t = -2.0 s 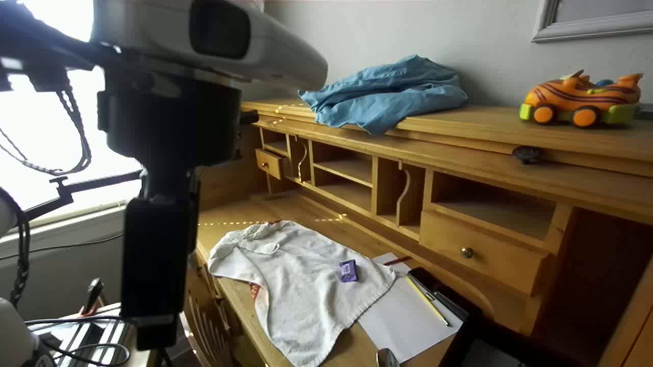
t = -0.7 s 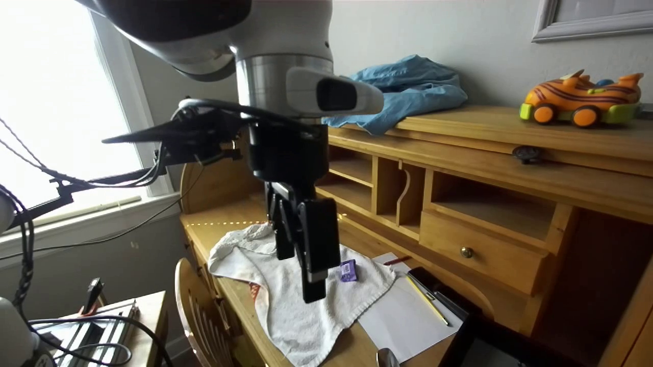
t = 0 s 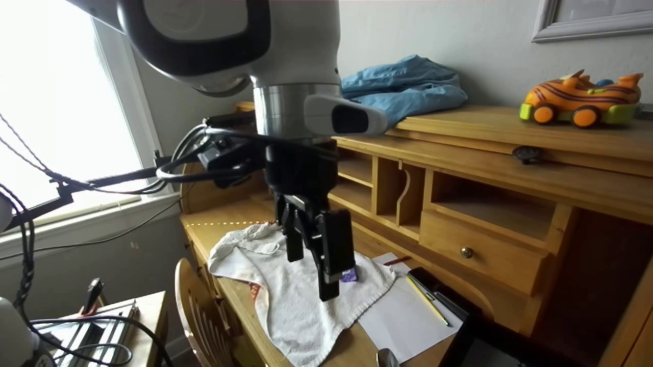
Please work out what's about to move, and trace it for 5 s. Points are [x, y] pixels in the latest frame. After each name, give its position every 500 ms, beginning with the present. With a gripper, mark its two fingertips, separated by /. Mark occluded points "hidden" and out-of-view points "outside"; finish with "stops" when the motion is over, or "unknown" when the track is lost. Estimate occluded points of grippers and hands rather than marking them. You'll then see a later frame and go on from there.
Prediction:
gripper: [329, 297]/[298, 262] [394, 244]/[355, 229] [387, 240]/[352, 226] [382, 232]/[346, 220] [381, 232]/[347, 218] [376, 229]/[346, 216] [371, 226]/[343, 212] [367, 225]/[340, 211] [367, 225]/[340, 211] [363, 223]/[338, 209] [330, 207]/[310, 198]

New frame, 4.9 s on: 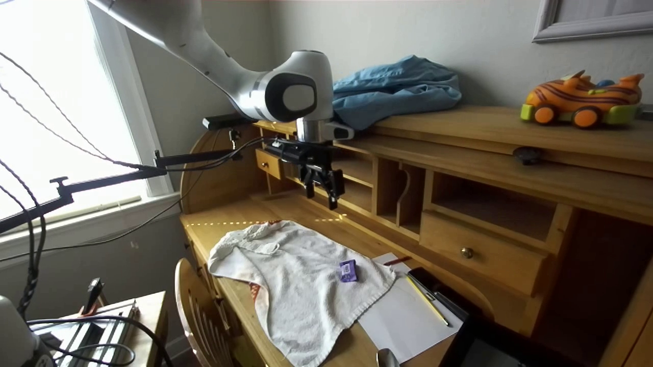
small purple packet: [348, 270] [348, 270] [348, 270] [348, 270] [348, 270] [348, 270] [348, 270] [348, 271] [345, 268] [340, 260] [335, 249]
gripper: [334, 209]/[313, 199] [314, 205]/[297, 195] [300, 217]/[283, 209] [326, 236]/[303, 232] [327, 239]/[304, 235] [344, 252]/[318, 249] [359, 261]/[332, 259] [356, 268]/[341, 267] [348, 264]/[345, 264] [339, 250]/[337, 250] [334, 244]/[333, 244]

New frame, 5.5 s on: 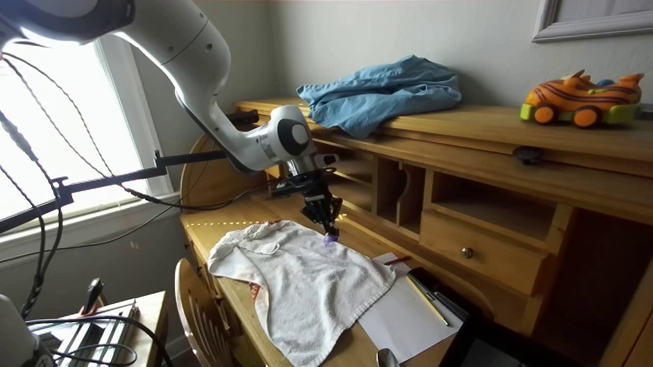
small purple packet: [331, 238] [311, 235] [286, 244] [281, 267] [276, 291] [279, 309] [285, 324] [293, 339] [304, 355] hidden hidden
gripper: [333, 234]/[332, 234] [313, 230]/[312, 230] [292, 239]/[291, 239] [288, 261]/[287, 260] [285, 287]/[284, 286] [285, 301]/[284, 300] [288, 306]/[288, 305] [302, 334]/[302, 332] [315, 351]/[315, 349] outside outside/[340, 365]

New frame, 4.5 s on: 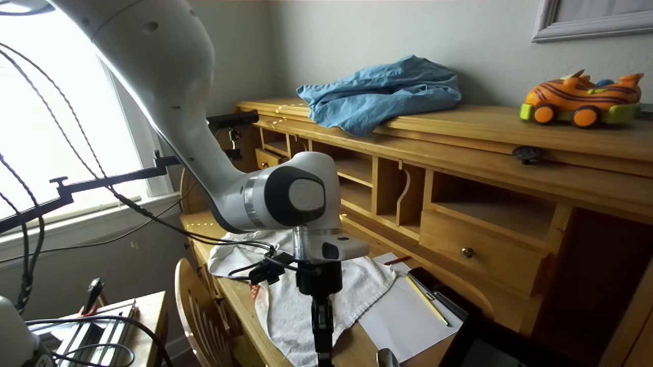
gripper: outside outside [306, 354]/[316, 329] [293, 362]/[309, 332] [294, 364]/[310, 335] outside/[312, 347] outside/[313, 360] outside [306, 356]/[307, 354] [313, 325]/[314, 323] [320, 298]/[320, 296]

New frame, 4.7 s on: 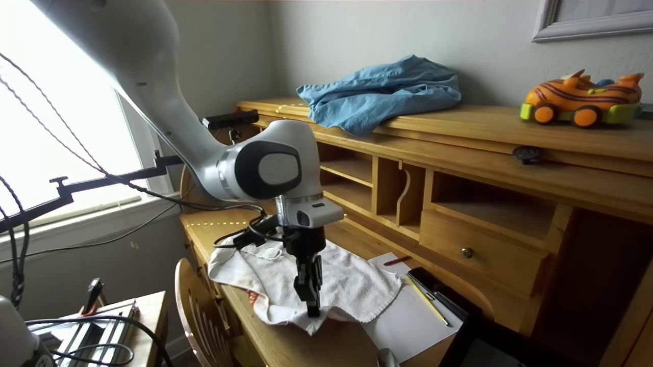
white towel with red pattern: [303, 279] [303, 275] [303, 270] [303, 266] stops
gripper: [315, 315]/[316, 313] [322, 290]/[322, 288] [333, 267]/[332, 266] [339, 253]/[338, 252] [342, 249]/[341, 248] [337, 244]/[336, 243] [332, 238]/[331, 238] [337, 238]/[335, 237] [338, 238]/[336, 237] [337, 248]/[336, 247] [334, 249]/[332, 249]

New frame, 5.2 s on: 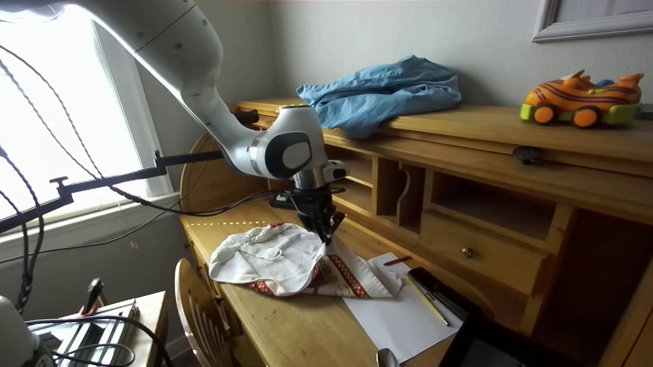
white towel with red pattern: [302, 262] [299, 259] [298, 257] [295, 256] [292, 256] [290, 255] [288, 255] [287, 255] stops
gripper: [328, 243]/[326, 243] [313, 233]/[311, 232] [309, 225]/[307, 225] [297, 229]/[295, 229] [291, 230]/[289, 230] [285, 228]/[283, 228] [281, 226]/[279, 226] [280, 225]/[278, 225] [278, 221]/[276, 221] [282, 221]/[270, 221] [286, 221]/[261, 220]

